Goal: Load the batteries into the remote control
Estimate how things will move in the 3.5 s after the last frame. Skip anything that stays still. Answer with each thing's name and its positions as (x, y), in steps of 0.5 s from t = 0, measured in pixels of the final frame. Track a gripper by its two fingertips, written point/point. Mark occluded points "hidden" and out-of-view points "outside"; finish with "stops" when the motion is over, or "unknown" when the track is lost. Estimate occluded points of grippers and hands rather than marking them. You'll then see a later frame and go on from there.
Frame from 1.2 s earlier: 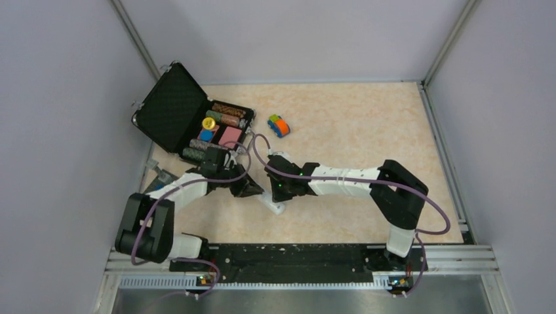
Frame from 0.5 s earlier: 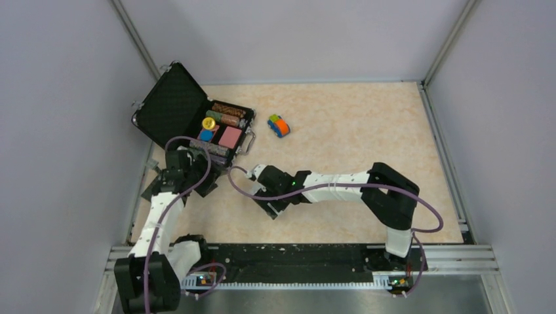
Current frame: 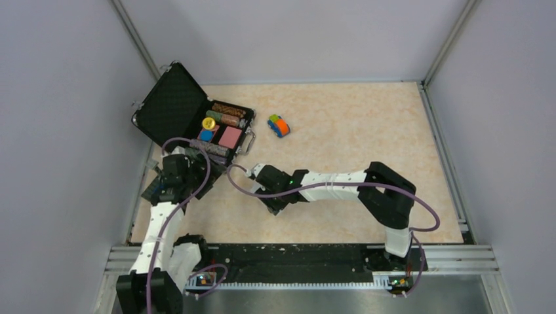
white remote control: (268, 200) (258, 172) (244, 160) (242, 151) (244, 153) (250, 180) (256, 196) (259, 198)
robot's left gripper: (213, 185)/(226, 169) (235, 171)/(242, 161) (250, 155)/(255, 154) (246, 147)/(249, 147) (247, 151)/(251, 150) (253, 180)/(261, 177) (250, 195)/(261, 195) (247, 197)/(271, 195)
robot's right gripper: (272, 209)/(278, 201) (262, 181)/(269, 177) (247, 169)/(252, 167) (247, 163)/(250, 163) (253, 163)/(263, 162) (299, 180)/(319, 184) (315, 187)/(337, 192) (320, 194)/(344, 196)

